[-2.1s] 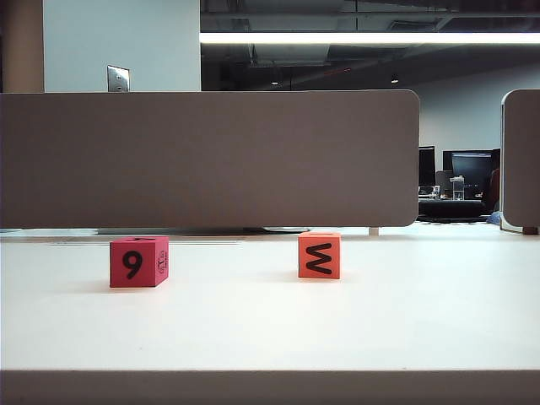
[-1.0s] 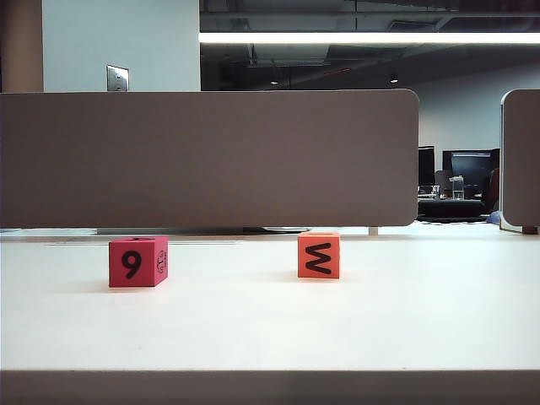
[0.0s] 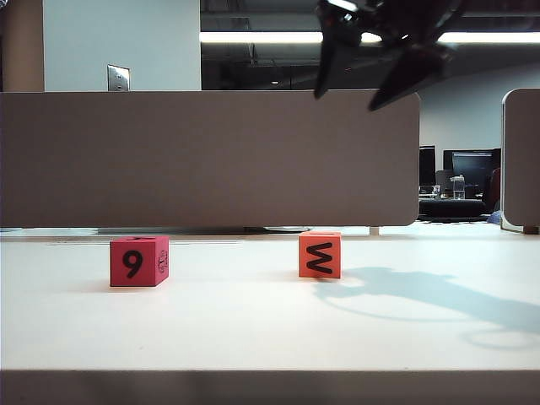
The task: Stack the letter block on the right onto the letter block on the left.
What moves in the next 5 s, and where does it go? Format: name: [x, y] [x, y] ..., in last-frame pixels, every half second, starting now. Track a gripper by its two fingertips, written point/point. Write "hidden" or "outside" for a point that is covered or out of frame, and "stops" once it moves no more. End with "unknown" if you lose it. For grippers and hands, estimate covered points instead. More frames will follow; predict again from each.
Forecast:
orange letter block: [319, 255] [319, 255] [319, 255] [320, 255] [326, 249] [319, 232] [236, 152] [166, 155] [143, 199] [148, 215] [147, 217]
robot's left gripper: [13, 4]/[13, 4] outside [28, 9]/[28, 9] [38, 6]/[38, 6] [27, 6]/[27, 6] [24, 3]/[24, 3] [19, 7]/[19, 7] [17, 11]/[17, 11] [18, 16]/[18, 16] [24, 14]/[24, 14] [24, 13]/[24, 13]
robot's right gripper: [322, 93]/[381, 104] [301, 154]/[359, 170] [296, 201]/[355, 210] [295, 251]/[357, 254] [306, 250]/[348, 253] [303, 234]/[335, 234] [224, 133]/[253, 139] [145, 146]/[178, 153] [128, 207]/[163, 209] [128, 206]/[173, 207] [93, 159]/[156, 178]

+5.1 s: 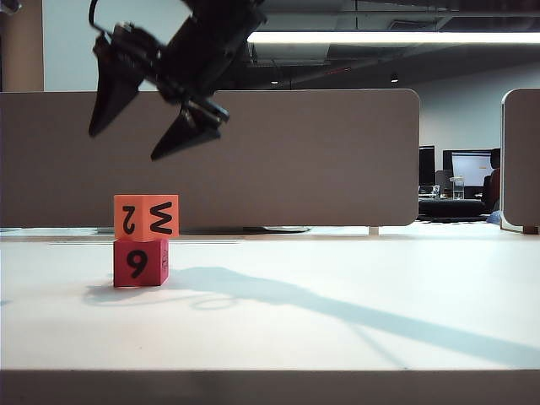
robot's left gripper: [27, 9]/[27, 9] [32, 2]/[32, 2] [20, 38]/[20, 38] [4, 129]/[4, 129] outside outside outside outside outside outside outside
robot's right gripper: [91, 136]/[154, 159] [227, 82]/[228, 83] [333, 16]/[334, 17] [444, 55]/[445, 55] [481, 125]/[487, 123] [524, 98]/[526, 98] outside outside outside outside outside

